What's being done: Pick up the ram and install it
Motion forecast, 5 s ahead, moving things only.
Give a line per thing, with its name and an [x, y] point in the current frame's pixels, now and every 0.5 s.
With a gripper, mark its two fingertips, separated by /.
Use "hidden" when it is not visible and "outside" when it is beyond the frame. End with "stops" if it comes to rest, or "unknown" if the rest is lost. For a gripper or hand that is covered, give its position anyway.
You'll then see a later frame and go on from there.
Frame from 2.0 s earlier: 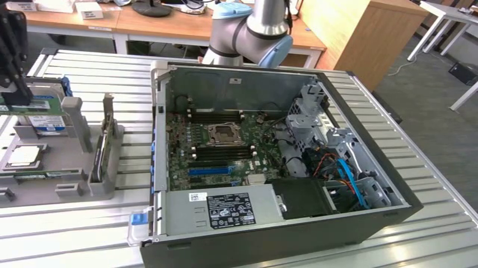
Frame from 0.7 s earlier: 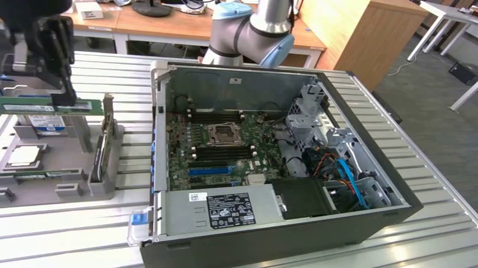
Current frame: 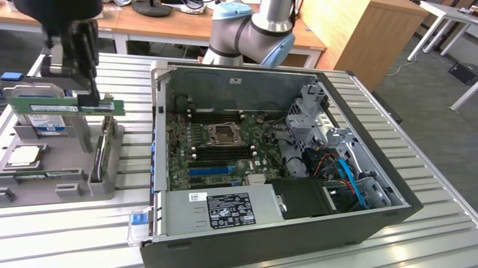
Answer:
green RAM stick: [67, 106] [87, 106] [105, 107] [120, 107] [135, 107] [151, 108] [166, 108] [182, 108] [196, 108] [209, 108] [222, 109]
black robot gripper: [88, 106]/[90, 102] [107, 106]/[108, 102] [125, 106]/[125, 103] [139, 106]/[140, 103] [154, 106]/[155, 103] [170, 107]/[171, 103] [186, 107]/[187, 103] [202, 107]/[202, 103] [215, 107]/[215, 104] [228, 108]/[228, 104] [241, 108]/[241, 104]

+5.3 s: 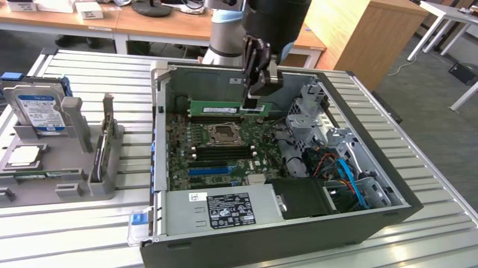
green RAM stick: [230, 109] [231, 105] [232, 102] [233, 99] [233, 96] [233, 92] [233, 88] [235, 88] [238, 89] [240, 89] [239, 93]
black robot gripper: [249, 108]/[249, 104] [250, 105]/[249, 101] [250, 102]/[250, 98] [251, 98]/[250, 95] [252, 95]/[251, 92] [251, 91]/[250, 88] [251, 87]/[250, 84] [253, 88]/[252, 85] [256, 88]/[255, 85] [258, 89]/[257, 86] [257, 92]/[256, 89]

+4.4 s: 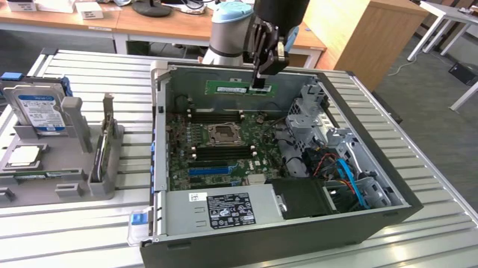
green RAM stick: [240, 89] [239, 93] [238, 97] [237, 100] [237, 104] [236, 107] stops
black robot gripper: [258, 88]/[258, 85] [257, 92]/[257, 89] [256, 95]/[255, 92] [255, 99]/[254, 96] [254, 102]/[253, 99] [253, 106]/[253, 103] stops

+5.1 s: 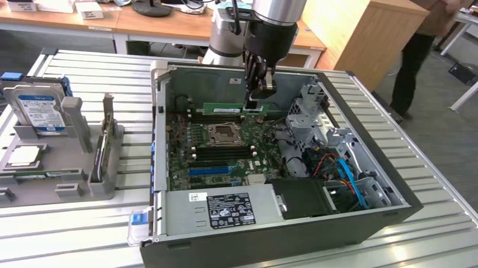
green RAM stick: [235, 110] [235, 110] [235, 111] [235, 112] [233, 116] [233, 120] [232, 122] [232, 124] stops
black robot gripper: [251, 109]/[250, 106] [251, 109]/[250, 106] [251, 109]/[250, 106] [250, 111]/[249, 108] [249, 116]/[248, 113] [248, 119]/[247, 116] [247, 122]/[246, 119] [246, 124]/[245, 121] stops

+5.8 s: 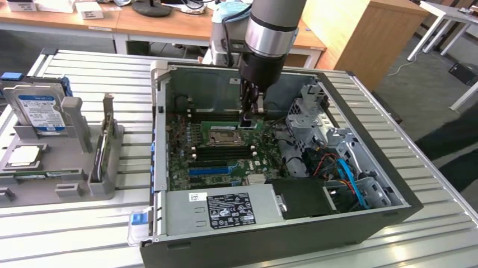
green RAM stick: [232, 127] [231, 129] [231, 131] [231, 133] [231, 134] [231, 135] stops
black robot gripper: [245, 127]/[244, 124] [245, 128]/[244, 125] [244, 130]/[243, 127] [244, 132]/[243, 129] [243, 133]/[243, 130] [243, 134]/[243, 131] [243, 134]/[243, 131] stops

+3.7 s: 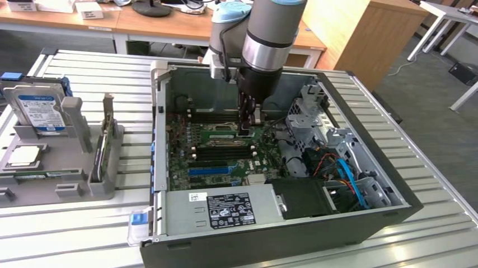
black robot gripper: [243, 135]/[243, 132] [243, 136]/[242, 133] [243, 137]/[242, 134] [243, 138]/[242, 135] [242, 139]/[241, 136] [242, 140]/[241, 137] [241, 140]/[241, 137] [241, 141]/[240, 138] stops

